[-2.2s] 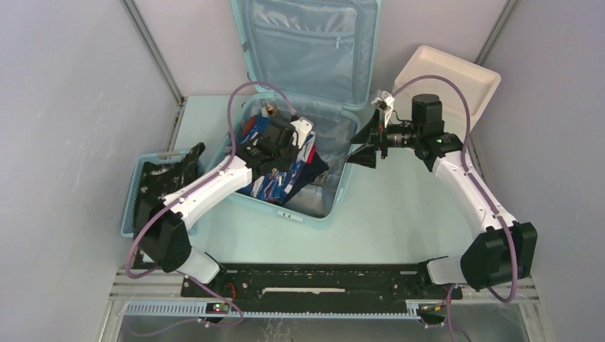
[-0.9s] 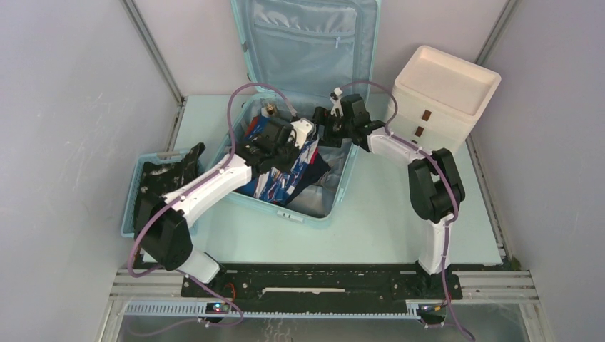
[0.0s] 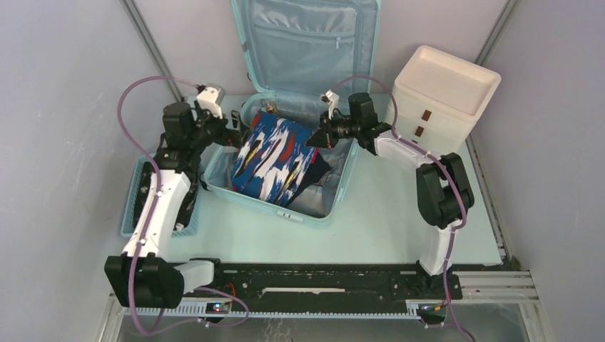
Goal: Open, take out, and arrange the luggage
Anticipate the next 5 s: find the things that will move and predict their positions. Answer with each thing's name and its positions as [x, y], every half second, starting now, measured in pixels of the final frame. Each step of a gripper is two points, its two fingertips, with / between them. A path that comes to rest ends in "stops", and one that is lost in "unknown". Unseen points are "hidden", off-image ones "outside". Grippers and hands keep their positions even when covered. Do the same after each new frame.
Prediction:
blue patterned garment: [275, 160] [277, 159] [277, 158] [277, 158] [275, 158] [261, 157] [247, 156] [231, 156] [211, 157] [191, 158] [181, 161]
robot's left gripper: [229, 120]/[252, 128] [240, 135]/[257, 138] [246, 142]/[259, 144] [261, 150]/[266, 151] [257, 144]/[257, 144] [243, 133]/[243, 133] [234, 133]/[234, 133] [210, 145]/[210, 145] [180, 152]/[180, 152] [163, 139]/[163, 139] [151, 144]/[151, 144]
robot's right gripper: [307, 143]/[307, 143] [310, 149]/[310, 149] [309, 154]/[309, 154] [307, 156]/[307, 156] [310, 151]/[310, 144] [331, 142]/[340, 123] [346, 168]/[355, 145] [343, 173]/[350, 152] [341, 175]/[347, 154] stops

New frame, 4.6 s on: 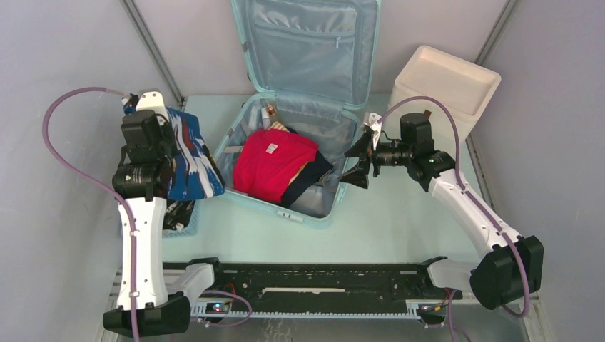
blue patterned garment: [185, 158] [180, 162] [174, 166] [170, 169] [167, 172] stops
robot's left gripper: [161, 139]/[161, 139] [149, 148]/[149, 148] [143, 167]/[143, 167] [135, 169]/[142, 166] [123, 164]/[146, 151] [164, 167]/[189, 153] [182, 171]/[190, 165] [171, 175]/[174, 173] [161, 180]/[190, 169] [205, 148]/[229, 142] [249, 155]/[271, 158]
robot's right gripper: [338, 178]/[344, 156] [338, 179]/[343, 156] [339, 180]/[343, 157] [339, 180]/[343, 157] [338, 181]/[342, 158] [338, 182]/[342, 158] [339, 182]/[343, 159] [338, 183]/[342, 160] [339, 184]/[342, 160] [341, 191]/[342, 165] [343, 194]/[343, 168]

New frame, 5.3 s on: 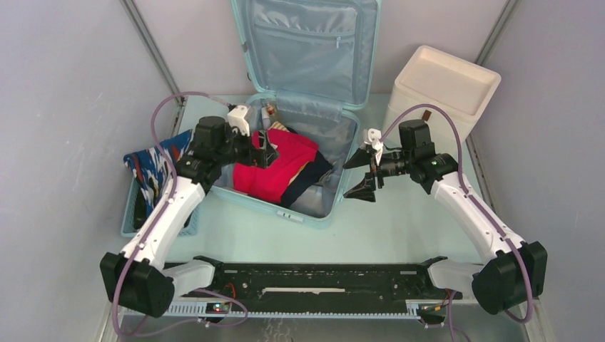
robot's left gripper: [256, 148]/[278, 154] [251, 143]/[273, 149] [246, 143]/[269, 149] [245, 144]/[268, 150] [244, 145]/[267, 150] [244, 145]/[267, 151] [245, 150]/[267, 156] [239, 158]/[258, 157] [238, 167]/[259, 165] [252, 164]/[254, 164] [255, 145]/[255, 145]

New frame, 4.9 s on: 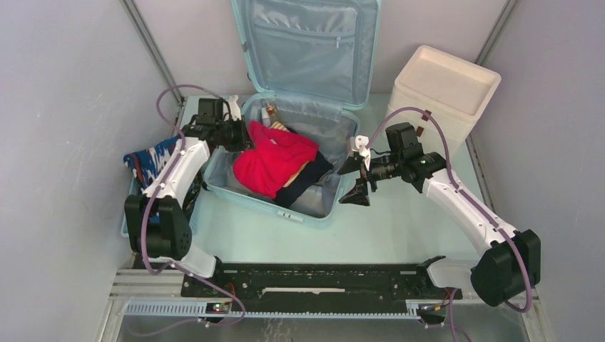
red garment: [272, 160] [271, 164] [271, 164] [271, 164] [271, 164] [270, 164] [267, 162] [263, 154] [256, 142] [218, 156] [181, 171]
robot's left gripper: [255, 147]/[255, 147] [239, 145]/[254, 144] [265, 143]/[288, 148] [294, 147]/[315, 152] [300, 150]/[312, 154] [302, 148]/[302, 148] [283, 133]/[283, 133] [263, 121]/[263, 121] [239, 108]/[239, 108] [162, 94]/[162, 94] [130, 140]/[130, 140]
robot's right gripper: [339, 200]/[337, 174] [339, 201]/[337, 175] [341, 195]/[342, 172] [351, 184]/[356, 164] [351, 184]/[355, 165] [351, 184]/[355, 165] [351, 184]/[355, 165] [351, 185]/[354, 166] [350, 186]/[352, 167] [348, 188]/[350, 168] [346, 190]/[348, 171]

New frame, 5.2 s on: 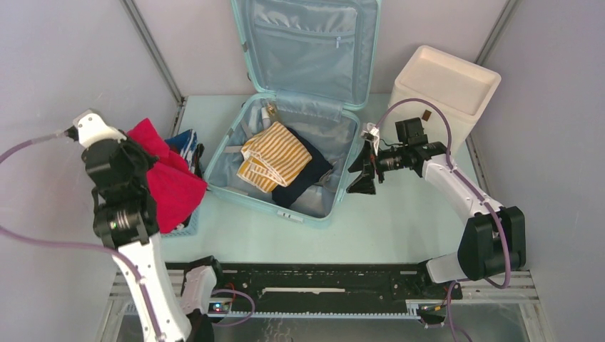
robot's left gripper: [136, 144]/[136, 144] [148, 131]/[148, 131] [149, 131]/[149, 131] [97, 130]/[97, 130] [125, 135]/[125, 135] [156, 150]/[164, 144] [151, 138]/[174, 125] [147, 137]/[174, 124] [151, 157]/[171, 145] [166, 164]/[172, 160] [166, 167]/[189, 152]
robot's right gripper: [346, 190]/[348, 171] [351, 185]/[354, 167] [353, 183]/[356, 166] [353, 184]/[355, 167] [356, 181]/[359, 165] [361, 177]/[364, 162] [363, 176]/[367, 161] [365, 178]/[368, 162] stops

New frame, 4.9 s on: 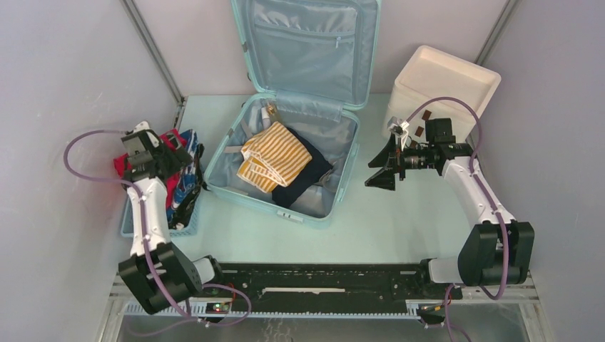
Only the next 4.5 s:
robot's left gripper: [169, 170]/[189, 157] [177, 152]/[200, 140] [214, 159]/[240, 164] [221, 172]/[246, 176] [217, 171]/[243, 175] stops
robot's right gripper: [366, 182]/[369, 165] [370, 184]/[374, 165] [375, 185]/[382, 160] [381, 183]/[389, 158] [380, 185]/[388, 161] [372, 188]/[376, 165] [367, 192]/[370, 168] [365, 197]/[367, 170] [361, 200]/[363, 174] [359, 198]/[360, 171]

